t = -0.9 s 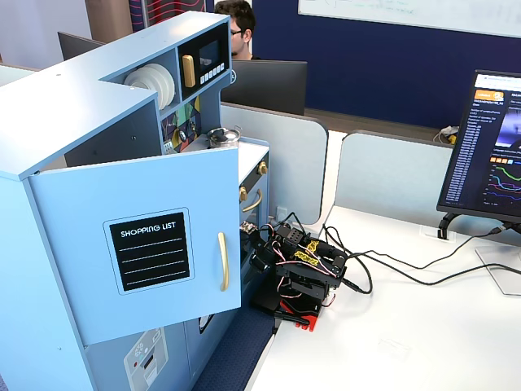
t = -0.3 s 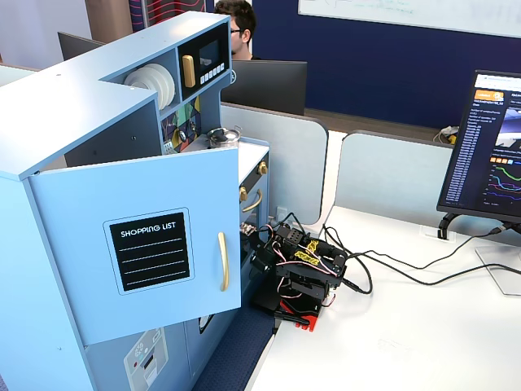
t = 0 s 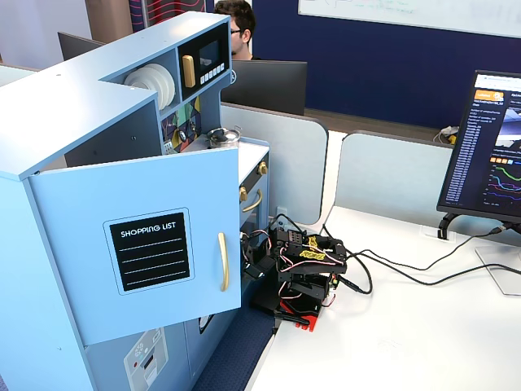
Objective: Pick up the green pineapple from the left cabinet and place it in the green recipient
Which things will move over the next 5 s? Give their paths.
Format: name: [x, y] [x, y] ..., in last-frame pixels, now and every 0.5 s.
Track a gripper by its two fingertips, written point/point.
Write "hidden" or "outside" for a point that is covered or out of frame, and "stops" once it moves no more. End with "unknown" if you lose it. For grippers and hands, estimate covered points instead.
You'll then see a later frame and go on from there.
black robot gripper: [220, 282]/[221, 276] [203, 267]/[204, 259] [191, 257]/[193, 245] [178, 254]/[180, 238] [166, 260]/[167, 241] [157, 261]/[158, 242] [153, 260]/[155, 242] [151, 258]/[153, 243] [159, 248]/[161, 235] [186, 221]/[189, 209] [188, 198]/[192, 187]

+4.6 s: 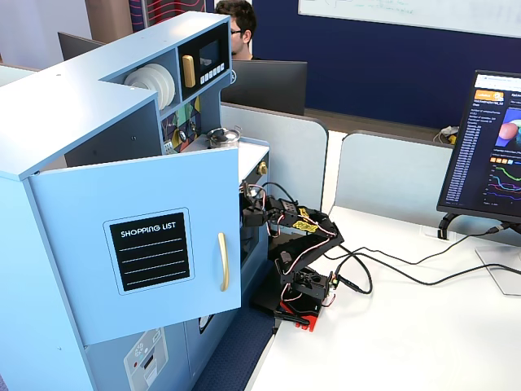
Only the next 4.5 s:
black robot gripper: [194, 214]/[197, 202] [185, 192]/[190, 181] [177, 171]/[184, 161] [172, 178]/[180, 167] [171, 181]/[184, 167] [194, 192]/[206, 178] [211, 227]/[221, 215] [224, 266]/[228, 259] [231, 273]/[234, 268] [231, 273]/[234, 268]

